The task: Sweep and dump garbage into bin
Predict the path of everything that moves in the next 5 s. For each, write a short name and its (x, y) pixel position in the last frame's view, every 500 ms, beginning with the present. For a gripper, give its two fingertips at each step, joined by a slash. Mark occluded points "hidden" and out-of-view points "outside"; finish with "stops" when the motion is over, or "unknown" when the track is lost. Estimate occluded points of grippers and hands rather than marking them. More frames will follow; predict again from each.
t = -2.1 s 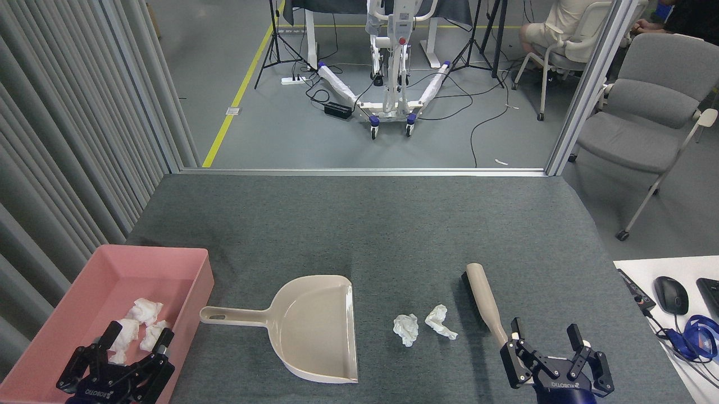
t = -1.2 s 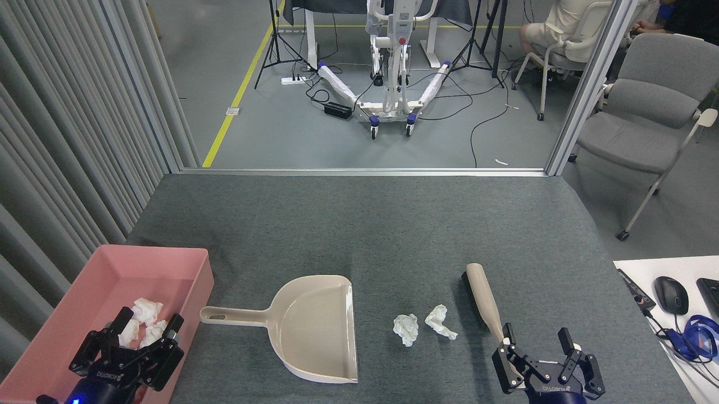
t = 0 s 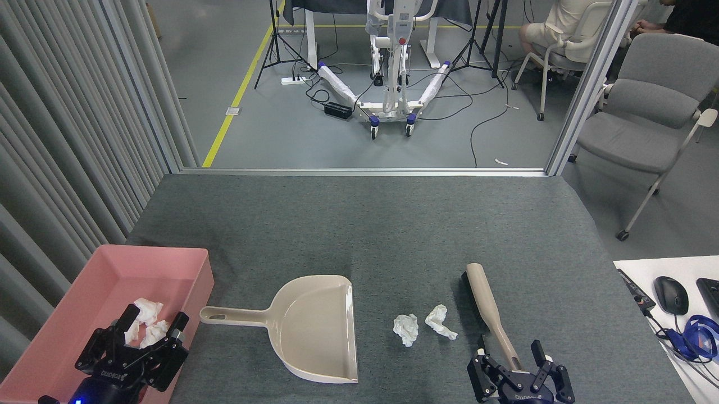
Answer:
beige hand brush: (490, 314) (490, 314) (490, 314) (490, 314) (490, 314) (492, 315) (493, 315) (488, 316) (473, 332) (386, 329) (351, 313)
crumpled white paper: (406, 329) (406, 329) (406, 329) (406, 329) (406, 329) (406, 329) (406, 329) (406, 329) (404, 329) (362, 343) (345, 353)
crumpled white paper: (439, 322) (439, 322) (439, 322) (439, 322) (439, 322) (439, 322) (439, 322) (439, 322) (436, 322) (358, 318) (295, 329)
robot's left gripper: (141, 309)/(185, 315) (186, 320)/(211, 320) (243, 343)/(264, 339) (240, 348)/(260, 333) (237, 338)/(250, 319) (240, 334)/(252, 312) (234, 327)/(243, 307) (237, 323)/(244, 305) (240, 317)/(245, 305) (242, 313)/(244, 308) (243, 312)/(244, 311)
robot's right gripper: (531, 339)/(483, 335) (531, 341)/(482, 338) (530, 353)/(482, 351) (531, 362)/(485, 359) (529, 357)/(487, 354) (524, 352)/(494, 350) (512, 350)/(507, 350) (503, 350)/(503, 350) (494, 371)/(494, 371) (396, 360)/(396, 360) (356, 334)/(356, 334)

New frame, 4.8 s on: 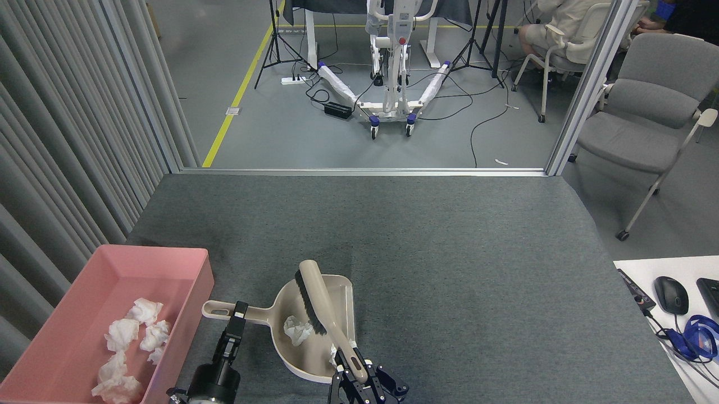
beige dustpan: (304, 324) (300, 324) (300, 323) (302, 324) (301, 310) (291, 291) (240, 268) (154, 258) (77, 269) (37, 282) (31, 272)
beige hand brush: (326, 314) (399, 311) (403, 336) (344, 346) (329, 315) (426, 292) (496, 297) (501, 304) (491, 308) (486, 314) (486, 320)
crumpled white paper: (343, 353) (348, 351) (351, 349) (317, 358) (313, 342) (302, 324) (248, 300) (163, 292) (82, 306) (50, 324) (68, 344)
crumpled white paper: (297, 330) (293, 327) (293, 325) (296, 326) (297, 317) (288, 300) (234, 278) (153, 270) (76, 282) (54, 298) (103, 321)
robot's left gripper: (243, 312)/(244, 310) (236, 313)/(237, 311) (236, 311)/(236, 309) (240, 313)/(240, 311) (235, 306)/(235, 305) (229, 292)/(229, 291) (159, 276)/(158, 275) (54, 257)/(53, 255) outside outside outside
robot's right gripper: (345, 350)/(345, 350) (420, 341)/(420, 341) (426, 379)/(426, 379) (366, 394)/(366, 394) (334, 369)/(334, 369) (451, 327)/(451, 327) (527, 334)/(527, 334) (522, 342)/(522, 342) (512, 343)/(512, 343) (502, 351)/(502, 351) (504, 355)/(504, 355)

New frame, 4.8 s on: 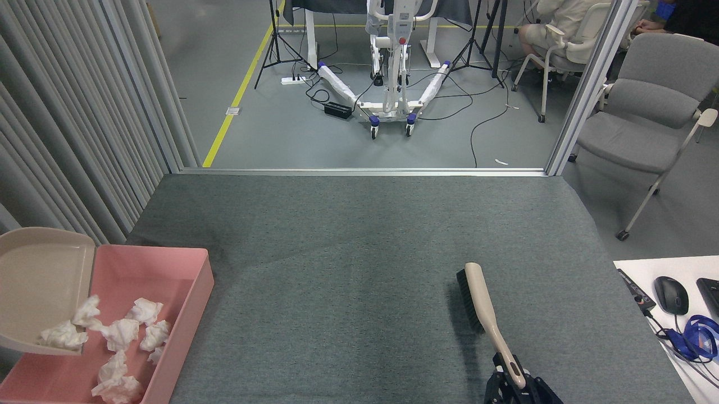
beige dustpan: (29, 286) (33, 244) (177, 253) (285, 283) (328, 308) (337, 320) (336, 328) stops
beige hand brush: (485, 319) (486, 322) (491, 326) (500, 331) stops
crumpled white paper: (63, 336) (78, 360) stops
crumpled white paper: (90, 314) (129, 334) stops
robot's left gripper: outside outside (87, 237)/(87, 236) (226, 273)/(226, 273) (268, 295)/(268, 294) (272, 308)/(273, 306) (265, 322)/(271, 300) (259, 336)/(265, 310) (246, 347)/(268, 331) (183, 347)/(229, 362) (151, 355)/(199, 367)
robot's right gripper: (503, 355)/(503, 355) (504, 357)/(502, 357) (516, 366)/(493, 363) (530, 362)/(497, 359) (538, 353)/(504, 350) (561, 348)/(514, 344) (576, 339)/(527, 337) (589, 340)/(537, 337) (610, 352)/(556, 347) (607, 353)/(554, 347) (604, 354)/(551, 349)

